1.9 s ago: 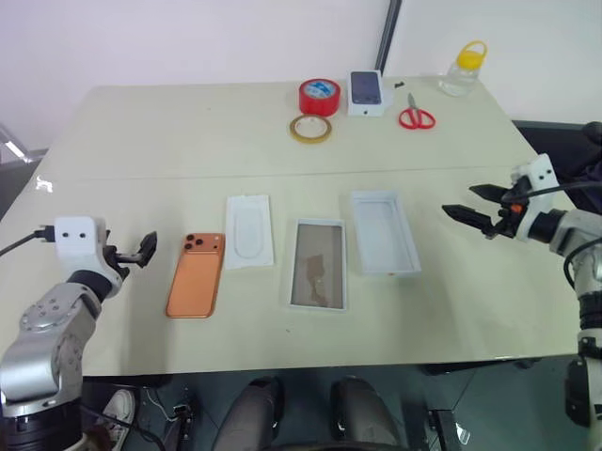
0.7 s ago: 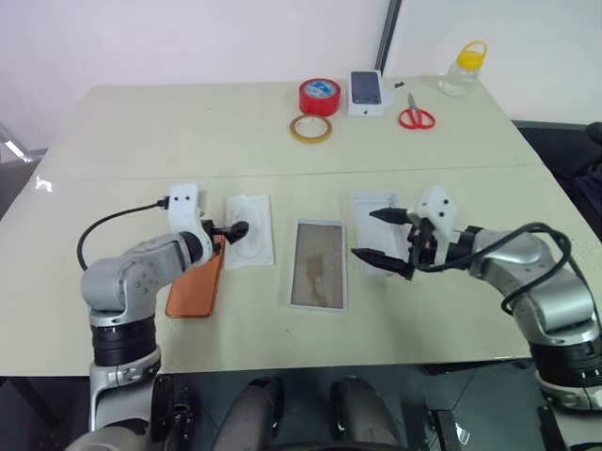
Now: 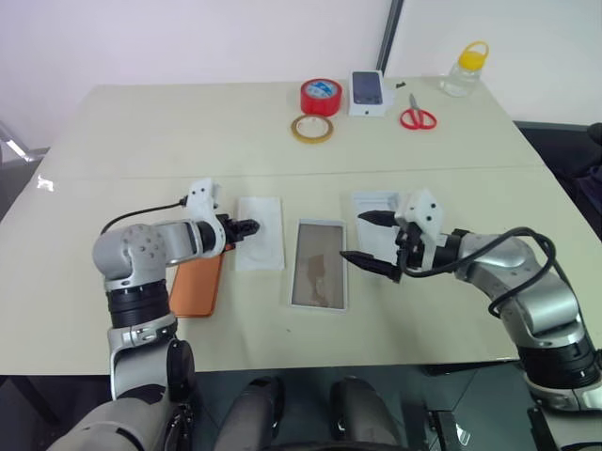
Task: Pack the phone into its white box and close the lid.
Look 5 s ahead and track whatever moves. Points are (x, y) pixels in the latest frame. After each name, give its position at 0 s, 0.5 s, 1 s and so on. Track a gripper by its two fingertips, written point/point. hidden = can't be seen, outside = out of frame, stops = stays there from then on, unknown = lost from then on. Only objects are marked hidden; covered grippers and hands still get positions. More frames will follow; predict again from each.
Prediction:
white insert tray: (260, 233) (258, 221) (255, 216) (250, 199) (260, 201) (289, 223) (287, 227) (286, 232) stops
white box base with brown interior: (319, 264) (319, 264) (321, 263) (311, 243) (292, 236) (290, 236) stops
left gripper: (260, 225)/(249, 231) (245, 217)/(241, 220) (239, 211)/(237, 214) (233, 196)/(231, 199) (244, 197)/(242, 200) (270, 216)/(265, 219) (252, 217)/(236, 217) (234, 218)/(206, 216) (221, 239)/(189, 225) (223, 261)/(194, 240) (222, 262)/(194, 243)
right gripper: (339, 253)/(357, 216) (331, 270)/(345, 228) (321, 303)/(326, 280) (309, 286)/(311, 275) (300, 278)/(301, 250) (328, 258)/(334, 226) (310, 243)/(314, 223) (292, 228)/(294, 219) (281, 222)/(283, 218) (280, 226)/(282, 222) (268, 234)/(269, 231)

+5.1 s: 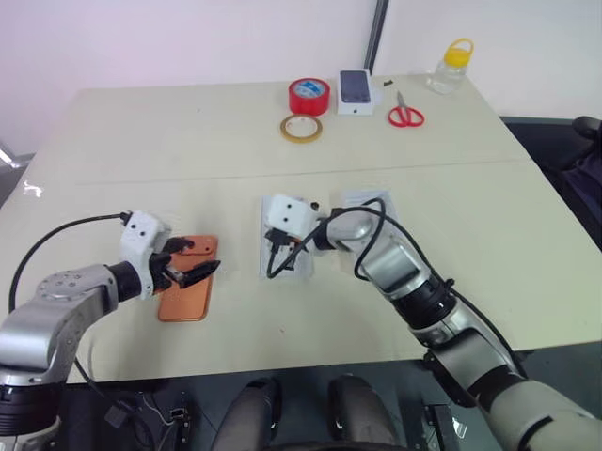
orange phone: (189, 277) (189, 277) (194, 277) (208, 278) (212, 278) (211, 277) (209, 277) (209, 275) (209, 273) (228, 216) (273, 216)
left gripper: (221, 261)/(194, 242) (200, 268)/(177, 269) (208, 275)/(176, 286) (218, 274)/(189, 286) (219, 275)/(193, 286) (221, 271)/(197, 284) (222, 266)/(201, 282) (214, 269)/(204, 277) (204, 266)/(199, 272) (220, 210)/(217, 216) (266, 210)/(262, 215)
right gripper: (264, 236)/(266, 233) (235, 263)/(237, 259) (225, 276)/(226, 272) (226, 276)/(227, 272) (228, 273)/(229, 269) (226, 274)/(227, 269) (225, 275)/(225, 270) (224, 275)/(225, 271) (224, 275)/(225, 271) (256, 236)/(258, 233) (321, 214)/(323, 211)

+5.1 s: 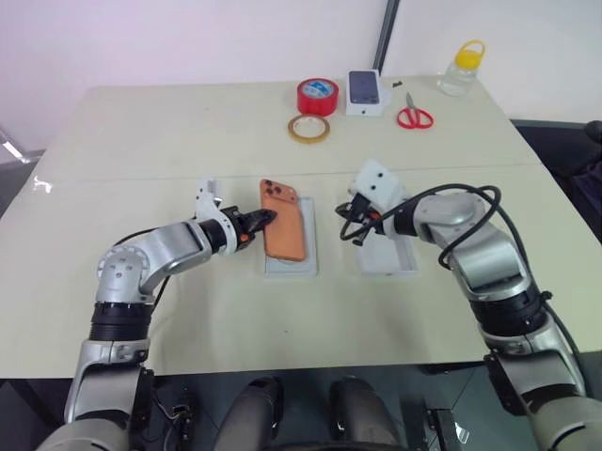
orange phone: (283, 220) (289, 229) (294, 232) (292, 233) (292, 235) (299, 238) (324, 249) (350, 264) (366, 273) stops
white box base with brown interior: (291, 237) (292, 237) (293, 237) (293, 237) (292, 237) (300, 240) (325, 251) (351, 266) (367, 275) stops
white box lid with phone picture: (384, 233) (384, 233) (384, 233) (384, 233) (383, 233) (383, 234) (393, 236) (410, 238) (420, 239) stops
left gripper: (277, 213)/(273, 218) (284, 222)/(281, 227) (290, 220)/(282, 228) (281, 212)/(264, 225) (239, 225)/(236, 228) (268, 237)/(265, 240) (298, 251)/(295, 253) (323, 265)/(320, 267) (331, 273)/(328, 275) (307, 269)/(305, 271) (307, 273)/(304, 276)
right gripper: (335, 210)/(337, 208) (334, 236)/(336, 233) (335, 241)/(337, 239) (334, 238)/(336, 235) (327, 226)/(329, 222) (323, 235)/(325, 231) (344, 248)/(346, 244) (372, 264)/(374, 260) (393, 273)/(396, 266) (403, 269)/(412, 247) (401, 257)/(404, 233)

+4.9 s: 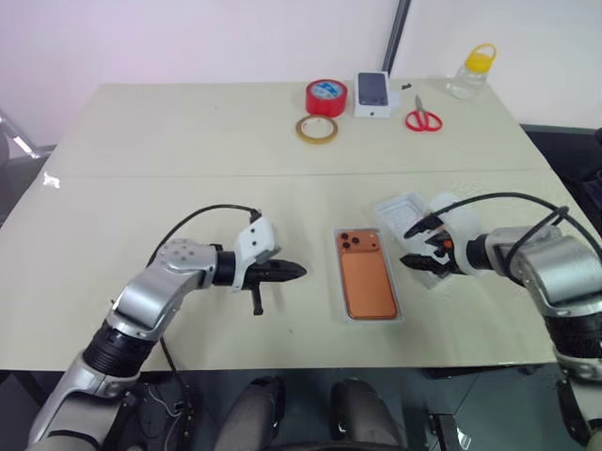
white box lid with phone picture: (420, 239) (422, 234) (340, 212) (310, 263) (348, 265) (359, 271) (362, 272) (364, 272) (369, 270) stops
left gripper: (307, 271)/(304, 273) (307, 285)/(304, 287) (273, 233)/(270, 236) (291, 242)/(288, 245) (337, 252)/(334, 255) (326, 255)/(323, 258) (320, 271)/(317, 274) (332, 274)/(329, 276) (336, 271)/(333, 272) (340, 265)/(337, 267) (342, 254)/(339, 257)
right gripper: (400, 259)/(404, 236) (404, 246)/(406, 220) (328, 222)/(334, 221) (295, 249)/(302, 251) (366, 221)/(370, 218) (396, 237)/(406, 221) (388, 257)/(395, 248) (389, 260)/(394, 253) (393, 257)/(397, 251) (396, 263)/(400, 256) (394, 275)/(397, 270)

